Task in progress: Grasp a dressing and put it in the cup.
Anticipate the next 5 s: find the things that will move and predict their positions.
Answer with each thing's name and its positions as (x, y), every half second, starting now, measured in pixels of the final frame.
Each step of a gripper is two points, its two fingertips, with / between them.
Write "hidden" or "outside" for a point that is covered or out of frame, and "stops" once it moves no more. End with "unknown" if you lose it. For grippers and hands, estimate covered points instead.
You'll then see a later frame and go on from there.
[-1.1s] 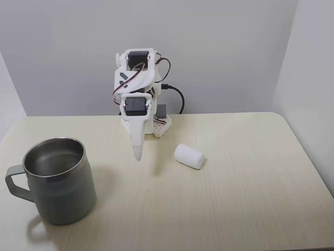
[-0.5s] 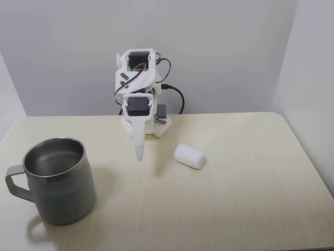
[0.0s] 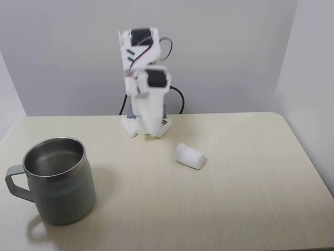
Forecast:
white gauze roll: (189, 156) (189, 156) (189, 156) (189, 156) (189, 159) (191, 154) (175, 130) (121, 97) (81, 89) (62, 117) (43, 146)
white robot gripper: (152, 137)/(155, 136) (171, 117)/(192, 111) (179, 136)/(205, 126) (181, 160)/(202, 152) (179, 165)/(197, 157) (182, 159)/(196, 152) (168, 135)/(178, 131) (119, 104)/(119, 104) (81, 96)/(76, 99) (63, 124)/(56, 127) (44, 151)/(36, 154)

